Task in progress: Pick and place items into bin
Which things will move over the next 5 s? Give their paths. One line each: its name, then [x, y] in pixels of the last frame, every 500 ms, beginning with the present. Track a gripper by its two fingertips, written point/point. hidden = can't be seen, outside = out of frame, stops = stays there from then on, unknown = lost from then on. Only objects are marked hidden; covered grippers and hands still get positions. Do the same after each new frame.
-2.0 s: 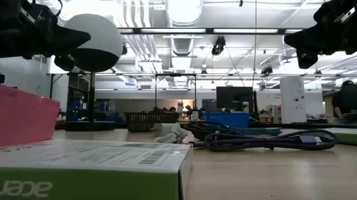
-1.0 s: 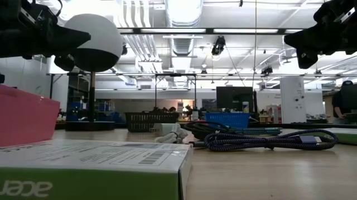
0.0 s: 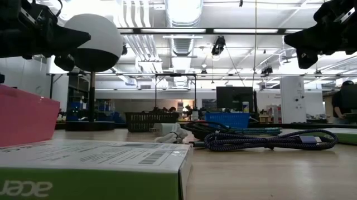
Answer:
robot's left gripper: [90, 44]/[90, 44] [90, 44]/[90, 44] [90, 44]/[90, 44] [90, 44]/[90, 44] [90, 44]/[90, 44] [90, 44]/[90, 44] [90, 44]/[90, 44] [88, 22]/[88, 22] [92, 21]/[90, 17] [91, 7]/outside [100, 4]/outside
robot's right gripper: [283, 41]/[283, 41] [283, 41]/[283, 41] [283, 41]/[283, 41] [283, 41]/[283, 41] [283, 41]/[283, 41] [283, 41]/[283, 41] [283, 33]/[283, 33] [278, 32]/[278, 32] [275, 36]/[275, 38] [272, 17]/[270, 29] [260, 11]/[260, 25]

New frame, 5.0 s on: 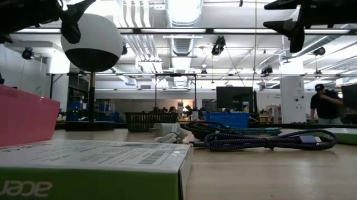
robot's left gripper: [100, 4]/outside [104, 1]/outside [116, 4]/outside [124, 2]/outside [123, 0]/outside [124, 2]/outside stops
robot's right gripper: [260, 11]/[260, 25] [247, 13]/[248, 25] [241, 22]/[242, 34] [237, 50]/[238, 59] [245, 93]/[245, 97] [250, 117]/[249, 117] [253, 128]/[250, 128] [256, 138]/[251, 137] [256, 138]/[254, 137] [255, 137]/[255, 137] [254, 135]/[254, 135]

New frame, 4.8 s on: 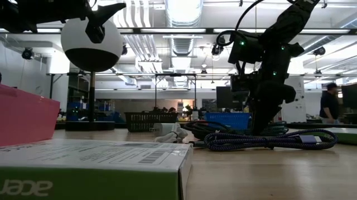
teal braided cable bundle: [254, 130] [241, 121] [198, 82] [182, 64] [175, 49] [170, 34] [167, 19] [164, 5] [163, 5] [163, 9] [163, 9]
robot's left gripper: [125, 4]/outside [125, 4]/outside [125, 4]/outside [125, 4]/outside [126, 5]/outside [130, 12]/outside [130, 10]/outside [133, 4]/outside outside outside outside
robot's right gripper: [255, 136]/[255, 136] [241, 125]/[241, 125] [198, 84]/[198, 85] [179, 64]/[179, 65] [172, 53]/[172, 54] [167, 36]/[167, 37] [163, 21]/[163, 22] [159, 4]/[159, 6] [159, 9]/[159, 11] [159, 12]/[160, 14] [159, 12]/[160, 14]

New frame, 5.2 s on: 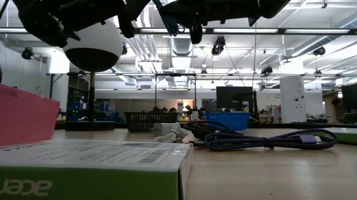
teal braided cable bundle: [163, 9] [163, 9] [163, 9] [162, 8] [162, 8] [156, 10] [149, 12] [129, 8] [116, 15] [106, 25] [83, 35]
robot's left gripper: outside outside outside outside outside outside outside outside outside [129, 7]/[129, 6] [128, 17]/[127, 16]
robot's right gripper: [159, 12]/[160, 14] [159, 12]/[160, 14] [159, 12]/[160, 13] [159, 10]/[160, 17] [161, 10]/[162, 22] [178, 7]/[179, 19] [197, 14]/[198, 24] [191, 29]/[192, 38] [190, 30]/[192, 38] [190, 31]/[191, 39] [191, 34]/[193, 43]

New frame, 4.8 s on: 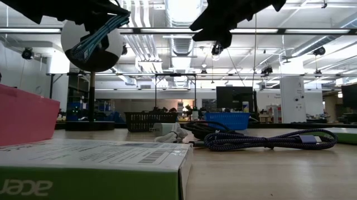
teal braided cable bundle: [98, 37] [67, 33] [39, 21] [25, 21] [18, 37] [11, 50] [13, 71] [20, 88] [25, 92] hidden hidden
robot's left gripper: [128, 17]/[128, 15] [124, 13]/[123, 12] [95, 13]/[95, 11] [66, 27]/[66, 26] [49, 40]/[49, 39] [26, 50]/[26, 49] [39, 77]/[39, 76] [42, 95]/[42, 94] [45, 97]/[45, 97] [34, 111]/[33, 110] [29, 123]/[29, 123]
robot's right gripper: [190, 31]/[192, 40] [190, 40]/[191, 47] [189, 43]/[191, 51] [189, 43]/[191, 51] [189, 43]/[191, 51] [189, 43]/[191, 51] [189, 44]/[191, 51] [190, 45]/[192, 53] [190, 47]/[193, 54] stops

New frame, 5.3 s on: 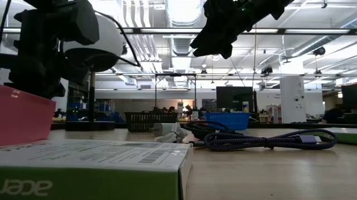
robot's left gripper: [30, 128]/[30, 128] [30, 134]/[29, 134] [14, 131]/[7, 128] [4, 110]/outside [62, 69]/[61, 59] [137, 35]/[138, 23] [157, 42]/[160, 33] [165, 79]/[171, 70] [167, 97]/[177, 92] [164, 115]/[174, 112] [165, 124]/[174, 123]

